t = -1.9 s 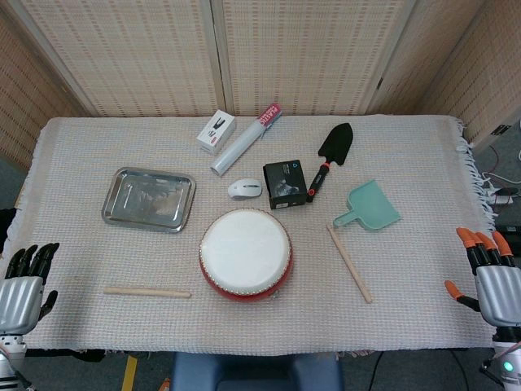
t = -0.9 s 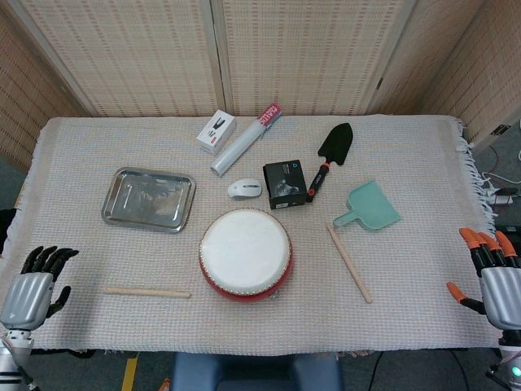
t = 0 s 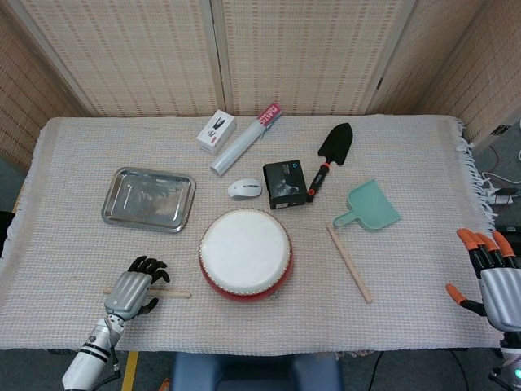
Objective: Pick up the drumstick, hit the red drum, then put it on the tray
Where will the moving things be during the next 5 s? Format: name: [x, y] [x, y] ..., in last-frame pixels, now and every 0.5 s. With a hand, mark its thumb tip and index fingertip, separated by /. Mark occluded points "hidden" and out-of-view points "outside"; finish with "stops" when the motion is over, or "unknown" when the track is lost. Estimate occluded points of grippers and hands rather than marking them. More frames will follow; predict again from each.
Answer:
wooden drumstick: [147, 292] [147, 292] [147, 296] [147, 295] [149, 294] [152, 292] [149, 285] [143, 278] [137, 273] [128, 271] [123, 276]
left robot hand with black fingers: [155, 300]/[168, 281] [160, 302]/[170, 288] [165, 308]/[177, 296] [163, 301]/[173, 293] [163, 302]/[172, 296] [165, 301]/[170, 293] [158, 289]/[164, 276] [157, 274]/[151, 263] [153, 273]/[142, 261] [144, 270]/[134, 261] [146, 276]/[136, 271]

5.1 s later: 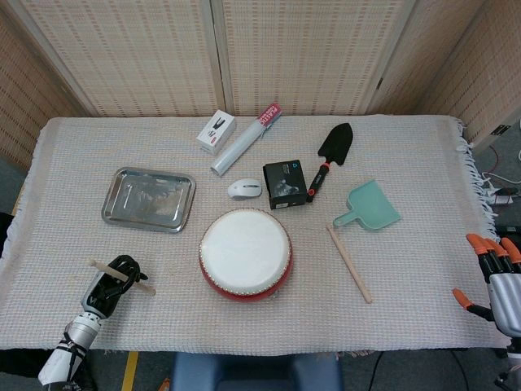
wooden drumstick: [122, 277] [124, 278] [122, 281] [128, 280] [132, 284] [137, 290] [139, 288] [140, 289] [143, 291] [143, 290] [145, 279]
left robot hand with black fingers: [147, 278]/[137, 274] [151, 275]/[140, 270] [154, 279]/[146, 278] [156, 286]/[148, 286] [165, 283]/[152, 288] [171, 290]/[157, 293] [173, 289]/[158, 293] [173, 290]/[159, 295] [173, 290]/[160, 296] [169, 288]/[159, 295] [164, 279]/[155, 284]

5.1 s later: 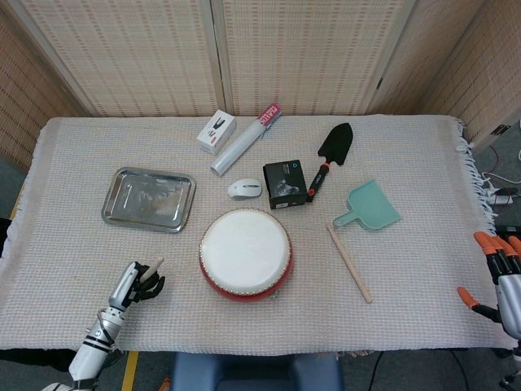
wooden drumstick: [145, 277] [164, 258] [206, 247] [215, 240] [207, 234] [204, 234] [204, 233] [204, 230] [203, 226] [198, 226] [195, 226]
left robot hand with black fingers: [164, 278]/[154, 282] [167, 260]/[164, 252] [200, 246]/[205, 238] [209, 241]/[213, 232] [200, 236]/[204, 228] [196, 235]/[201, 227] [196, 235]/[200, 227] [196, 233]/[200, 224] [196, 229]/[199, 220] [191, 228]/[194, 219] [188, 228]/[190, 220]

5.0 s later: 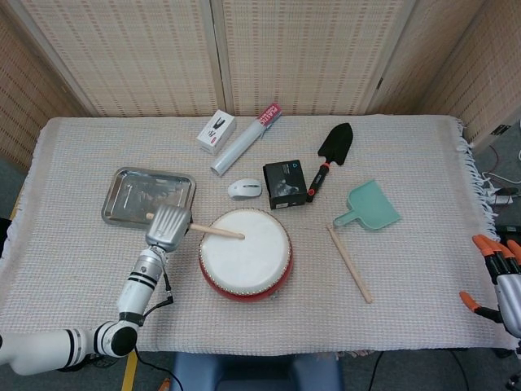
wooden drumstick: [195, 226] [199, 235] [199, 229] [190, 231] [161, 195] [160, 190] [153, 185] [149, 190] [151, 196] [152, 201] [152, 201]
left robot hand with black fingers: [188, 228]/[190, 220] [191, 236]/[195, 227] [193, 231]/[194, 222] [184, 231]/[187, 223] [155, 200]/[156, 190] [152, 193]/[155, 183] [147, 190]/[148, 178] [142, 195]/[146, 169] [142, 198]/[147, 156] [134, 201]/[135, 155] [122, 207]/[118, 160]

